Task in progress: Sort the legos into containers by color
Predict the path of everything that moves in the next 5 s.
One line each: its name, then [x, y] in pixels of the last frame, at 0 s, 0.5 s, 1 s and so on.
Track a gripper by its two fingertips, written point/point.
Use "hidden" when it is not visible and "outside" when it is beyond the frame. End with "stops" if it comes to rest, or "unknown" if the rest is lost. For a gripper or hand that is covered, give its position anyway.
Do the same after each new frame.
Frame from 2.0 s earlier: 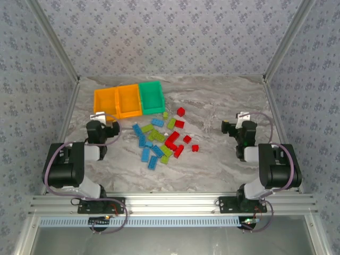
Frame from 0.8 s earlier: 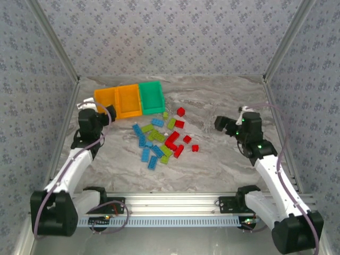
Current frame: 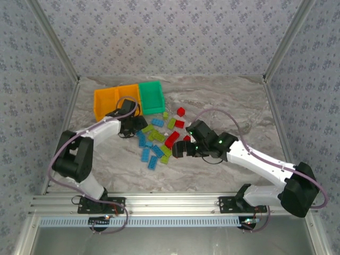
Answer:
blue lego brick: [137, 130] hidden hidden hidden [108, 108] stops
small red lego block: [181, 112] [181, 112] [181, 112] [181, 112] [181, 112] hidden hidden hidden hidden [150, 96] [150, 96]
robot's left gripper: [132, 132]/[143, 125] [132, 135]/[138, 132] [114, 112]/[119, 109] [103, 106]/[109, 102] [108, 101]/[116, 96] [132, 129]/[146, 137] [132, 136]/[146, 151] [124, 129]/[140, 142] [119, 129]/[137, 140] [119, 129]/[136, 140] [142, 121]/[156, 122]
robot's right gripper: [175, 151]/[193, 150] [179, 150]/[198, 149] [180, 149]/[198, 149] [183, 150]/[202, 151] [188, 143]/[207, 144] [176, 115]/[193, 114] [179, 113]/[185, 112] [160, 104]/[165, 102] [148, 97]/[154, 95] [154, 100]/[161, 96] [177, 126]/[194, 119]

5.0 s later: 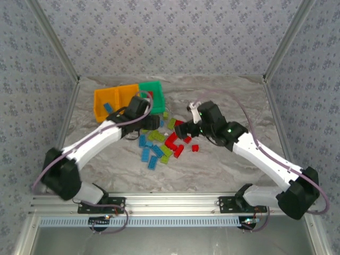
small green lego block: [165, 115] hidden hidden hidden hidden hidden hidden [133, 107] stops
short red lego brick: [180, 124] [180, 124] [180, 124] [180, 124] [180, 124] [180, 124] [180, 124] hidden hidden [163, 101] [148, 97]
robot's left gripper: [143, 121]/[156, 121] [162, 117]/[171, 117] [163, 117]/[167, 117] [150, 102]/[153, 102] [126, 99]/[131, 98] [128, 98]/[134, 97] [140, 123]/[149, 132] [139, 135]/[150, 151] [139, 136]/[149, 154] [121, 120]/[138, 134] [122, 121]/[138, 134]
robot's right gripper: [177, 127]/[194, 120] [192, 131]/[210, 128] [194, 134]/[212, 132] [192, 135]/[210, 134] [193, 134]/[210, 134] [190, 133]/[207, 134] [177, 129]/[194, 129] [175, 128]/[187, 120] [180, 125]/[184, 123] [153, 102]/[158, 100] [148, 98]/[154, 97]

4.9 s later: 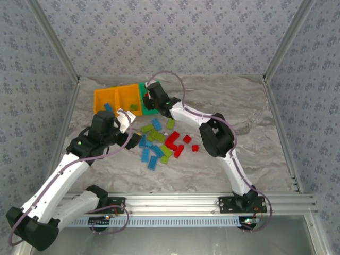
short red lego brick: [148, 97] hidden [154, 103] hidden hidden hidden [154, 103] [154, 103] [154, 103] [154, 103] hidden
blue lego brick: [157, 124] [157, 124] [157, 124] [157, 124] [157, 124] [155, 125] [122, 89] [115, 102] hidden hidden hidden
robot's left gripper: [121, 121]/[138, 134] [122, 121]/[139, 134] [132, 125]/[146, 124] [151, 121]/[160, 120] [150, 122]/[158, 121] [153, 122]/[158, 122] [117, 87]/[122, 86] [102, 98]/[108, 95] [114, 95]/[123, 93] [134, 123]/[144, 132] [135, 130]/[147, 148]
robot's right gripper: [147, 99]/[152, 97] [147, 96]/[155, 93] [172, 112]/[187, 104] [187, 136]/[203, 128] [188, 135]/[205, 128] [186, 137]/[203, 130] [185, 135]/[202, 129] [187, 135]/[204, 129] [181, 135]/[197, 130] [165, 119]/[181, 118] [171, 123]/[177, 122]

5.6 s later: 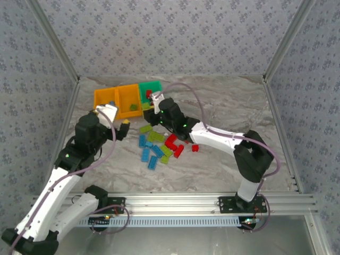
green lego brick: [147, 107] [131, 99] [130, 102] [131, 103] [131, 103] [131, 103] hidden hidden [131, 103] stops
green lego brick: [146, 129] [146, 129] [146, 129] [146, 129] [146, 129] hidden hidden hidden hidden hidden [130, 99]
robot's left gripper: [104, 112]/[126, 120] [103, 113]/[124, 119] [103, 113]/[125, 119] [123, 125]/[141, 125] [137, 131]/[153, 126] [140, 131]/[152, 128] [134, 121]/[143, 119] [106, 106]/[114, 102] [120, 94]/[131, 90] [124, 96]/[138, 92] [135, 121]/[147, 134]
robot's right gripper: [146, 110]/[149, 109] [128, 101]/[131, 99] [134, 106]/[142, 101] [162, 120]/[174, 111] [173, 136]/[190, 126] [174, 136]/[190, 128] [172, 136]/[187, 128] [171, 135]/[187, 128] [174, 136]/[190, 128] [178, 133]/[196, 128] [181, 141]/[196, 136]

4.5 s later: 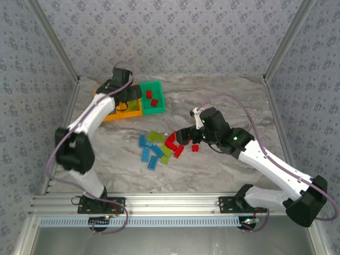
small red lego block: [187, 139] hidden hidden hidden hidden hidden hidden [150, 103] stops
long red lego brick: [178, 151] [178, 151] [180, 150] [181, 149] [183, 151] [184, 154] [186, 158] stops
robot's left gripper: [124, 96]/[137, 92] [135, 121]/[147, 133] [138, 137]/[147, 156] [137, 138]/[147, 158] [137, 137]/[147, 157] [137, 136]/[147, 156] [117, 123]/[135, 137] [114, 123]/[132, 135] [115, 122]/[134, 127] [134, 138]/[146, 137] [138, 141]/[146, 140]
robot's right gripper: [178, 133]/[196, 128] [181, 141]/[196, 136] [180, 138]/[189, 135] [184, 140]/[192, 136] [181, 144]/[190, 139] [184, 135]/[190, 133] [157, 106]/[162, 104] [148, 93]/[160, 88] [167, 107]/[185, 99] [181, 141]/[199, 134] [181, 140]/[199, 134]

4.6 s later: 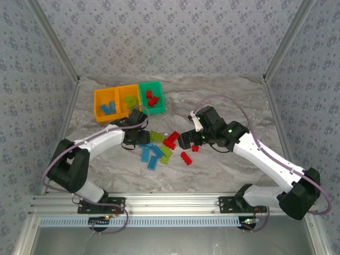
blue lego brick: [142, 141] hidden hidden hidden hidden [107, 100] stops
green lego brick: [159, 137] [159, 137] [159, 137] [159, 137] [159, 137] [159, 137] hidden hidden [139, 105] [135, 105] [132, 105]
robot's left gripper: [135, 140]/[146, 139] [139, 141]/[145, 140] [116, 114]/[121, 112] [101, 97]/[110, 93] [113, 99]/[122, 97] [130, 137]/[137, 144] [133, 141]/[142, 154] [124, 134]/[136, 147] [124, 132]/[137, 146] [123, 131]/[137, 145] [120, 129]/[136, 142]
robot's right gripper: [181, 141]/[199, 134] [181, 140]/[199, 135] [178, 140]/[195, 135] [181, 140]/[198, 135] [177, 142]/[194, 137] [157, 140]/[169, 131] [156, 138]/[160, 134] [150, 117]/[154, 115] [130, 103]/[133, 100] [125, 97]/[134, 91] [137, 107]/[147, 98]

